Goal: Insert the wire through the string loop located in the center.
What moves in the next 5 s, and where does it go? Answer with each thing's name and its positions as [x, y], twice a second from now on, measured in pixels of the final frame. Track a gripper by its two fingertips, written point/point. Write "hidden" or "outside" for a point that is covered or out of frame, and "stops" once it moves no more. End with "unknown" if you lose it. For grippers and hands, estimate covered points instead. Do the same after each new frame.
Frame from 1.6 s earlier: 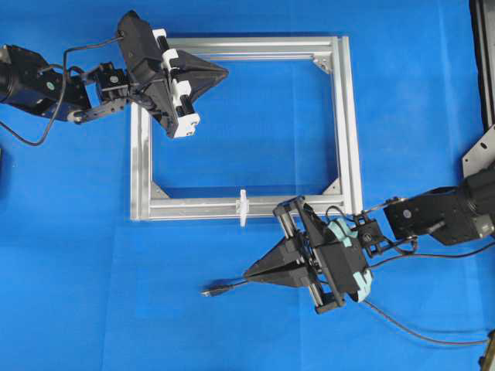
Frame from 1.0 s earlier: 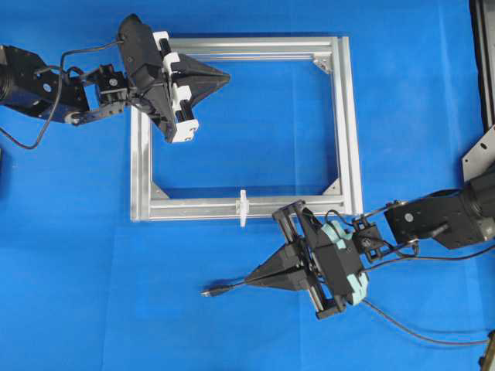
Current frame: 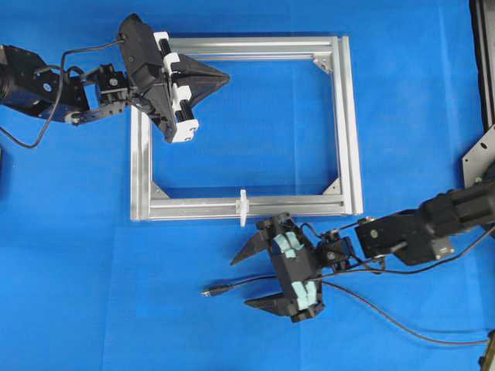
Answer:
black wire with plug: [354, 300] [354, 297] [354, 295] [355, 294] [358, 292] [358, 291] [358, 291] [358, 291] [358, 291] [358, 290] [380, 275]
robot's right gripper: [244, 309]/[231, 264] [241, 307]/[230, 267] [236, 287]/[236, 286] [237, 287]/[236, 286] [242, 286]/[242, 285] [244, 286]/[244, 285] [245, 286]/[244, 284] [245, 286]/[244, 284] [245, 286]/[244, 284] [245, 286]/[245, 284] [287, 271]/[287, 269]

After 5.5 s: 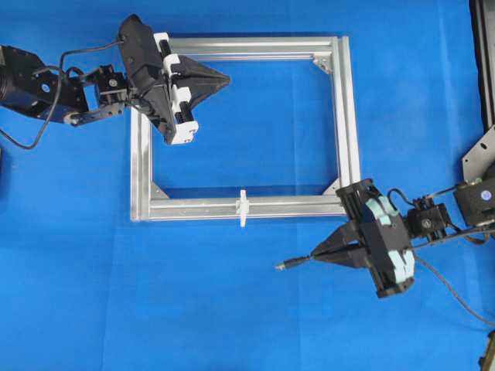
black wire with plug: [399, 260] [394, 238] [391, 221] [391, 221] [391, 221] [391, 221] [391, 221] [391, 221] [380, 223] [365, 226] [357, 227]
robot's right gripper: [315, 260]/[315, 258] [302, 213]/[302, 212] [299, 205]/[299, 204] [299, 205]/[299, 204] [299, 205]/[299, 204] [299, 205]/[299, 204] [298, 205]/[298, 204] [299, 205]/[299, 204] [285, 207]/[285, 206] [254, 207]/[254, 205] [242, 207]/[242, 205]

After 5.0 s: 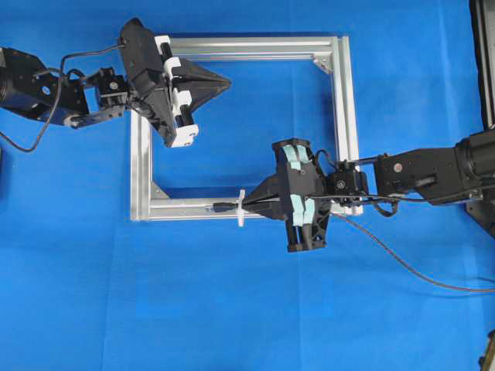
robot's left gripper: [226, 87]/[227, 90] [226, 87]/[227, 91] [225, 124]/[225, 127] [220, 190]/[219, 193] [220, 201]/[220, 204] [219, 208]/[218, 218] [221, 190]/[216, 243] [221, 193]/[217, 244] stops

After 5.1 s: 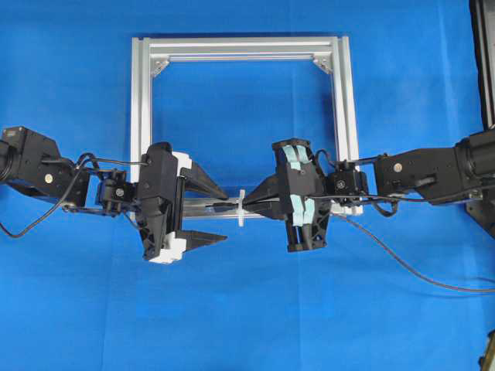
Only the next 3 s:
black wire with plug: [357, 227] [357, 227] [357, 228] [353, 230] [337, 235] [318, 241] [299, 246]
robot's left gripper: [223, 194]/[218, 245] [223, 201]/[220, 237] [222, 213]/[221, 220] [221, 213]/[221, 220] [181, 207]/[180, 215] [122, 197]/[121, 204] [110, 204]/[109, 211]
robot's right gripper: [242, 207]/[242, 205] [242, 207]/[242, 206] [243, 208]/[243, 206] [248, 229]/[245, 185] [259, 230]/[256, 181] stops

